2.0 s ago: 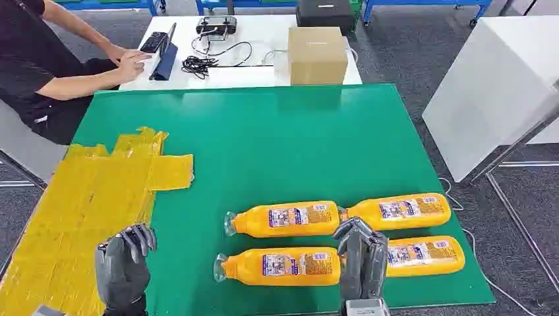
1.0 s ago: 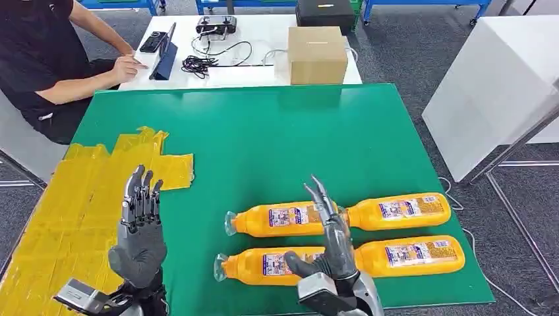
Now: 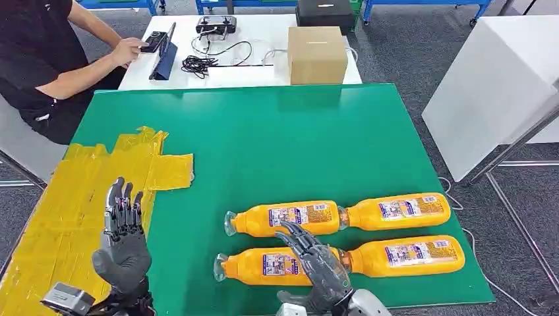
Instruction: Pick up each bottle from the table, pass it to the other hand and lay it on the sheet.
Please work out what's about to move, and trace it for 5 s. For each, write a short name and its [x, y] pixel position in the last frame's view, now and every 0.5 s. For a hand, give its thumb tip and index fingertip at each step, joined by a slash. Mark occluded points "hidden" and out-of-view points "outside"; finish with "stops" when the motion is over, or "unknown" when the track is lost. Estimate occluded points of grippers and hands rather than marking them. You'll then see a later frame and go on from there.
orange juice bottle: [279, 266] [279, 266] [279, 266] [279, 264] [277, 251] [276, 250] [267, 250] [257, 242] [242, 210] [230, 202] [204, 216]
left robot hand: [96, 253]/[120, 178] [90, 254]/[115, 181] [87, 253]/[113, 181] [86, 248]/[113, 179] [85, 245]/[112, 176] [85, 244]/[112, 175] [83, 234]/[107, 183] [86, 230]/[112, 194] [134, 239]/[157, 198] [177, 254]/[180, 202] [185, 245]/[172, 220]
right robot hand: [279, 294]/[276, 233] [286, 289]/[292, 229] [290, 286]/[298, 228] [293, 282]/[292, 232] [295, 276]/[292, 234] [293, 273]/[289, 234] [289, 278]/[285, 238] [278, 278]/[281, 232] [264, 251]/[272, 203] [254, 240]/[259, 196] [231, 250]/[230, 204]
human hand on the left: [138, 43]/[148, 45] [162, 30]/[176, 35] [168, 27]/[178, 28] [165, 34]/[177, 39] [158, 28]/[164, 32] [141, 27]/[147, 32] [98, 54]/[105, 61] [84, 53]/[92, 57] [50, 10]/[52, 3] [45, 6]/[63, 7] [40, 12]/[50, 15]
human hand on the right: [121, 61]/[130, 64] [121, 61]/[128, 66] [121, 60]/[128, 66] [121, 61]/[128, 66] [121, 62]/[128, 67] [119, 64]/[126, 69] [122, 63]/[127, 68] [121, 62]/[126, 67] [114, 73]/[121, 82] [54, 26]/[42, 35] [45, 85]/[36, 88]

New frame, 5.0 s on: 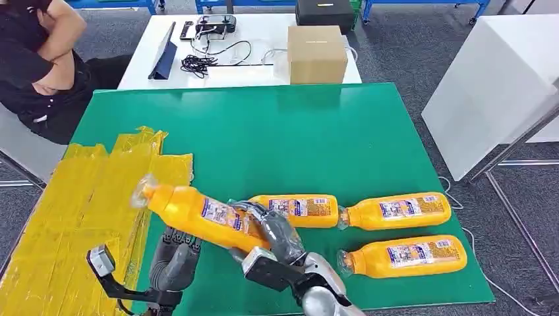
orange juice bottle: [204, 216] [163, 233] [151, 236] [151, 236] [150, 237] [149, 231] [130, 234] [107, 239] [105, 246] [137, 211] [147, 189]
left robot hand: [185, 245]/[172, 220] [174, 240]/[168, 195] [172, 242]/[166, 196] [172, 241]/[167, 199] [172, 240]/[166, 213] [176, 233]/[163, 206] [154, 241]/[141, 209] [125, 253]/[115, 215] [123, 260]/[114, 219] [138, 256]/[120, 204] [148, 238]/[120, 196]
right robot hand: [231, 250]/[230, 204] [204, 263]/[195, 216] [192, 265]/[184, 218] [192, 265]/[184, 218] [192, 266]/[183, 218] [199, 280]/[197, 215] [235, 266]/[244, 203] [279, 246]/[299, 187] [293, 244]/[309, 185] [300, 237]/[309, 180] [302, 227]/[310, 173]
human hand on the left: [40, 12]/[50, 15] [46, 23]/[55, 25] stops
human hand on the right: [45, 85]/[36, 88] [38, 88]/[28, 92] stops

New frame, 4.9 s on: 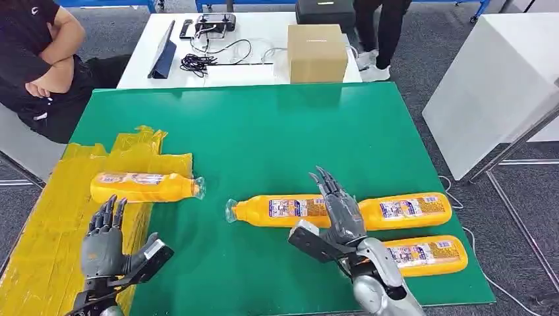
orange juice bottle: [147, 188] [147, 193] [147, 193] [147, 194] [147, 194] [147, 194] [147, 194] [147, 192] [110, 91] [92, 29] [108, 40]
orange juice bottle: [284, 211] [284, 211] [281, 206] [278, 202] [276, 204] [276, 202] [259, 197] [225, 192] [208, 193] [201, 195] [187, 202]
left robot hand: [155, 235]/[125, 199] [117, 250]/[100, 186] [99, 235]/[92, 181] [80, 220]/[85, 175] [74, 208]/[81, 164] [76, 204]/[86, 162] [77, 228]/[99, 184] [95, 232]/[122, 185] [122, 234]/[134, 188] [148, 233]/[137, 193] [155, 234]/[137, 194]
right robot hand: [302, 228]/[310, 174] [299, 223]/[309, 172] [296, 220]/[300, 175] [293, 217]/[291, 178] [292, 218]/[287, 187] [292, 217]/[288, 187] [274, 218]/[280, 186] [247, 223]/[253, 180] [231, 227]/[237, 178] [225, 229]/[231, 179] [216, 234]/[219, 185]
human hand on the left: [48, 24]/[58, 28] [48, 24]/[58, 28] [25, 17]/[33, 21] [3, 9]/[9, 15] outside outside outside [125, 171]/[121, 201] [77, 88]/[100, 109] [74, 36]/[102, 46] [106, 46]/[124, 52]
human hand on the right: [38, 86]/[28, 89] [36, 85]/[26, 88] [28, 45]/[21, 51] [20, 4]/[17, 14] outside outside outside outside [68, 9]/[89, 7] [92, 19]/[110, 29] outside

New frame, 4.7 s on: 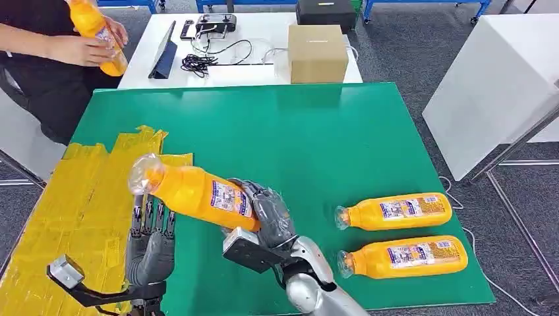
orange juice bottle: [96, 31] [117, 45] [137, 59] [149, 67] stops
orange juice bottle: [197, 195] [180, 206] [162, 217] [148, 230] [141, 239] [141, 240] [144, 239] [131, 237] [102, 229] [99, 225] [128, 233]
left robot hand: [156, 233]/[138, 195] [154, 235]/[136, 194] [152, 237]/[133, 193] [146, 241]/[129, 195] [140, 244]/[126, 202] [141, 243]/[130, 207] [144, 242]/[132, 208] [146, 235]/[125, 205] [142, 231]/[120, 199] [141, 245]/[134, 199] [157, 253]/[149, 209]
right robot hand: [224, 230]/[229, 180] [211, 238]/[212, 188] [198, 246]/[195, 197] [187, 254]/[181, 205] [182, 261]/[174, 212] [181, 265]/[174, 212] [182, 271]/[180, 206] [202, 266]/[209, 200] [251, 252]/[266, 188] [284, 241]/[294, 181] [282, 239]/[292, 181]
human hand on the left: [94, 38]/[113, 45] [115, 52]/[132, 57] [135, 66]/[151, 69] [147, 74]/[162, 77] [147, 74]/[162, 77] [147, 74]/[162, 77] [147, 74]/[162, 78] [136, 80]/[151, 86] [104, 99]/[117, 109] [82, 116]/[91, 127] [80, 122]/[89, 132]
human hand on the right: [108, 26]/[124, 44] outside outside outside outside outside outside outside [78, 22]/[106, 23] [85, 29]/[115, 33] [83, 38]/[113, 42]

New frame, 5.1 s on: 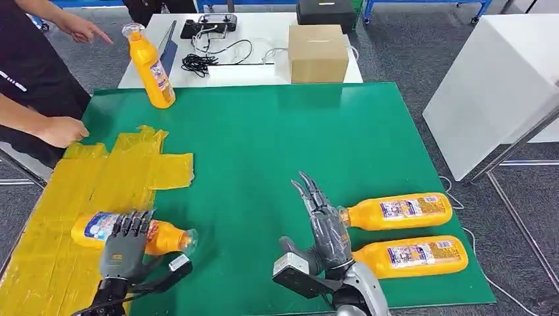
orange juice bottle: [134, 235] [135, 232] [135, 230] [136, 227] [122, 131] [116, 72] [121, 69] stops
orange juice bottle: [404, 258] [404, 258] [404, 258] [404, 258] [404, 258] [404, 258] [404, 258] [404, 258] [406, 262] [403, 258] [395, 247]
left robot hand: [160, 255]/[152, 211] [119, 258]/[116, 209] [79, 260]/[80, 207] [38, 263]/[45, 204] [34, 266]/[42, 207] [31, 267]/[41, 207] [31, 264]/[42, 203] [30, 260]/[42, 199] [33, 254]/[46, 194] [39, 248]/[56, 191] [45, 244]/[69, 189]
right robot hand: [282, 238]/[292, 181] [298, 253]/[312, 196] [313, 269]/[333, 210] [328, 284]/[354, 225] [376, 299]/[401, 234] [407, 303]/[431, 235] [415, 290]/[433, 226] [414, 285]/[426, 230] [415, 285]/[424, 240] [413, 279]/[419, 239] [405, 271]/[409, 234]
human hand on the left: [79, 123]/[88, 134] [92, 148]/[96, 169] [105, 174]/[103, 205] [117, 199]/[111, 241] [125, 134]/[126, 156] [131, 93]/[137, 105] [135, 92]/[139, 104] [111, 102]/[117, 110] [81, 121]/[87, 127] [71, 130]/[78, 137] [70, 134]/[77, 141]
human hand on the right: [82, 39]/[113, 44] [72, 43]/[96, 47] [62, 47]/[79, 51] [52, 52]/[63, 55] outside outside outside outside outside outside outside

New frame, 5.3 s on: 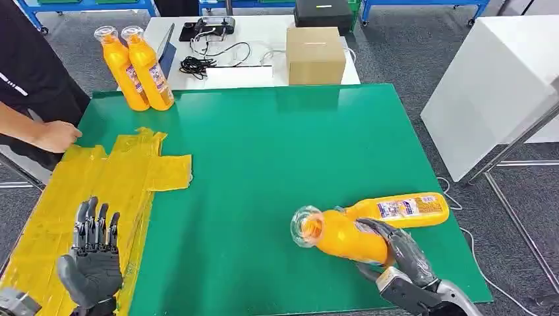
orange juice bottle: [346, 237] [334, 199] [295, 170] [233, 178] [179, 200] [151, 232] [150, 234] [154, 237] [144, 233] [118, 229] [115, 229]
left robot hand: [63, 257]/[85, 203] [123, 253]/[110, 200] [167, 242]/[136, 188] [176, 237]/[145, 184] [180, 237]/[143, 196] [161, 241]/[124, 187] [156, 239]/[130, 205] [161, 240]/[135, 206] [160, 234]/[134, 205] [148, 228]/[119, 204] [148, 227]/[119, 203]
right robot hand: [359, 265]/[356, 221] [336, 231]/[356, 189] [303, 207]/[318, 165] [258, 211]/[258, 168] [220, 228]/[210, 184] [199, 257]/[186, 211] [197, 260]/[183, 216] [197, 266]/[186, 213] [220, 270]/[218, 206] [255, 254]/[264, 194] [263, 250]/[266, 193]
human hand on the left: [74, 127]/[81, 134] [74, 124]/[82, 131] [77, 121]/[84, 127] [77, 118]/[84, 125] [77, 118]/[84, 125] [79, 117]/[86, 123] [78, 119]/[85, 126] [75, 125]/[79, 133] [75, 124]/[78, 133] [77, 123]/[77, 136] [78, 127]/[76, 141]

